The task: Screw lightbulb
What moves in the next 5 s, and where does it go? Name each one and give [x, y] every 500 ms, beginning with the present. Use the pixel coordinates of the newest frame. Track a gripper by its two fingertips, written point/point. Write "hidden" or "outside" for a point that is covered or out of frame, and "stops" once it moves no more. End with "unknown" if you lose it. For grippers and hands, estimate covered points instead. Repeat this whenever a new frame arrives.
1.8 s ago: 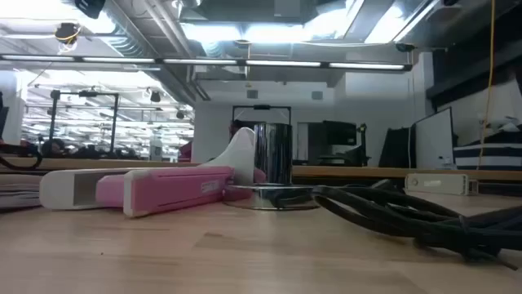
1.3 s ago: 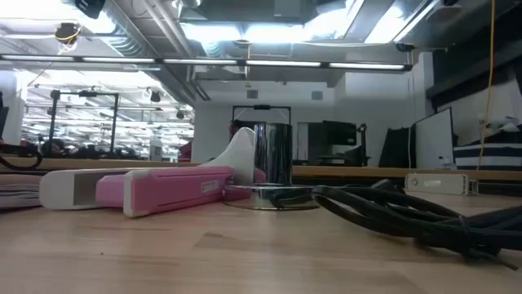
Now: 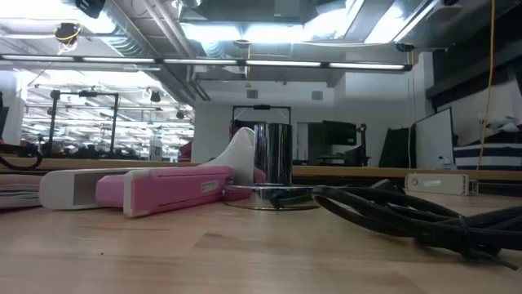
pink and white stapler: [150, 189] [150, 189] [150, 189] [150, 189] [150, 189] [152, 189] [156, 189] [153, 189] [151, 187] [157, 179] [165, 169]
robot's left gripper: outside outside outside [176, 47]/[176, 47] [140, 98]/[140, 98] [118, 157]/[122, 143] [125, 177]/[135, 158] [114, 198]/[129, 186] [109, 198]/[119, 192] [119, 150]/[125, 143] [130, 93]/[131, 90]
robot's right gripper: outside outside outside [358, 31]/[357, 34] [353, 47]/[351, 50] stops

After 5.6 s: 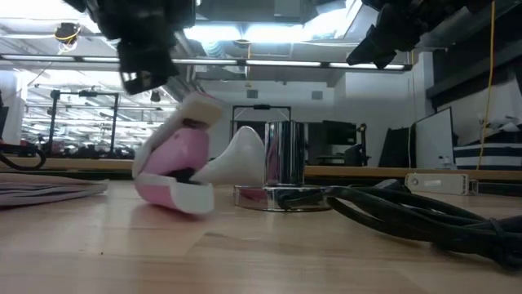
pink and white stapler: [175, 158] [176, 157] [176, 157] [175, 158] [174, 158] [172, 160] [170, 161] [168, 133] [187, 75] [183, 92] [180, 115]
robot's left gripper: [172, 71]/[170, 45] [198, 86]/[184, 66] [196, 121]/[178, 109] [218, 93]/[208, 68] [196, 101]/[169, 83] [191, 118]/[159, 108] [175, 166]/[136, 163] [176, 148]/[156, 141] [206, 67]/[196, 56] [194, 97]/[197, 96] [190, 112]/[196, 112]

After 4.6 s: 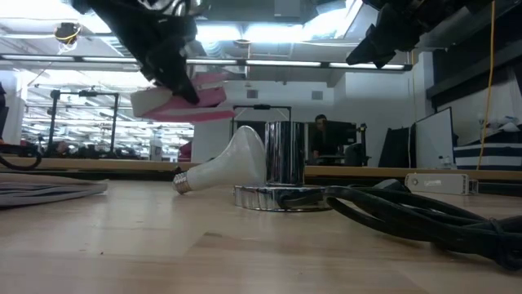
pink and white stapler: [181, 100] [179, 123] [180, 151] [188, 166] stops
robot's left gripper: [194, 101]/[197, 100] [189, 118]/[195, 118] [194, 156]/[201, 158] [193, 168]/[201, 169] [191, 169]/[200, 169] [188, 171]/[199, 171] [185, 172]/[201, 172] [193, 135]/[208, 131] [180, 93]/[192, 71] [133, 91]/[144, 59] [57, 129]/[58, 98]

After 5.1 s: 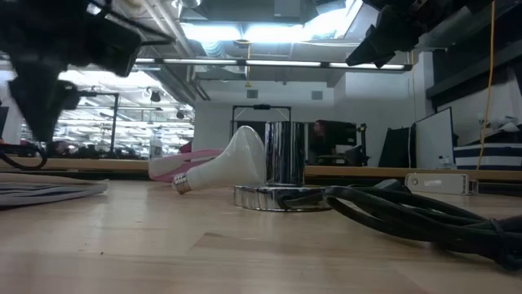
folded white cloth: [34, 190] [35, 189] [48, 187] [60, 184] [51, 184] [47, 185] [54, 184] [64, 183] [80, 181] [95, 180] [107, 179]
robot's left gripper: [39, 141]/[38, 113] [5, 188]/outside [90, 162]/[96, 176] [113, 156]/[124, 170] [92, 152]/[105, 154] outside outside [14, 176]/[32, 194] [93, 156]/[116, 170] [115, 162]/[131, 167] [193, 139]/[200, 132]

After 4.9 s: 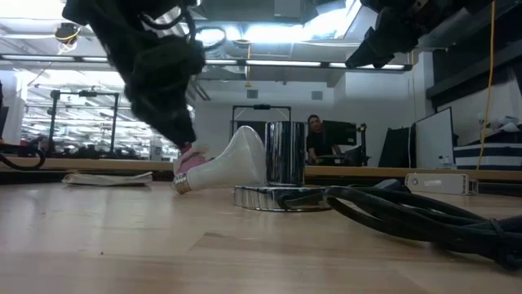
white lightbulb: [228, 165] [228, 165] [228, 165] [228, 165] [228, 165] [241, 156] [251, 114] [260, 75] [269, 42] [278, 10] [278, 8]
robot's left gripper: [186, 142]/[195, 136] [217, 145]/[213, 141] [218, 160]/[216, 158] [212, 169]/[208, 163] [233, 183]/[229, 179] [236, 170]/[235, 166] [245, 130]/[246, 121] [258, 78]/[262, 62] [272, 42]/[276, 23] [272, 36]/[276, 15] [273, 36]/[276, 14]
robot's right gripper: [352, 50]/[350, 53] [348, 70]/[346, 73] [346, 82]/[344, 84] [334, 68]/[332, 70] [334, 67]/[332, 70] [334, 68]/[333, 71] [333, 67]/[332, 70] [323, 52]/[322, 54] [318, 27]/[317, 29] [307, 13]/[307, 15] [306, 10]/[306, 13]

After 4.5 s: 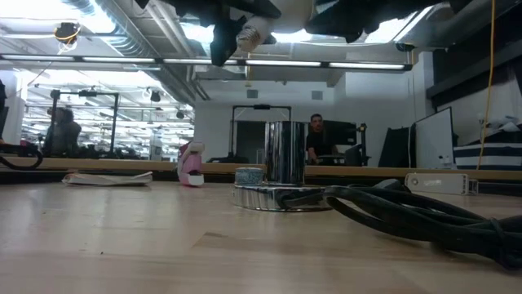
white lightbulb: [278, 10] [278, 8] [279, 7] [286, 13] [298, 23] [309, 33] [306, 43] [300, 52] [297, 57] [297, 65] [298, 82]
bundled black power cord: [431, 221] [431, 221] [431, 221] [431, 221] [431, 221] [431, 221] [431, 221] [431, 221] [431, 222] [429, 219] [423, 208]
robot's left gripper: [272, 36]/[276, 15] [273, 36]/[276, 14] [274, 35]/[277, 14] [269, 15]/outside [275, 11]/outside [314, 52]/[324, 31] [302, 76]/[313, 63] [302, 91]/[314, 78] [301, 97]/[313, 84] [300, 99]/[312, 88] [296, 116]/[306, 113]
robot's right gripper: [307, 13]/[307, 15] [306, 10]/[306, 13] [310, 18]/[309, 20] [328, 7]/[325, 11] outside [334, 16]/[333, 19] [327, 44]/[326, 46] [327, 46]/[326, 48] [326, 46]/[326, 48] [326, 46]/[326, 48] [327, 54]/[327, 55]

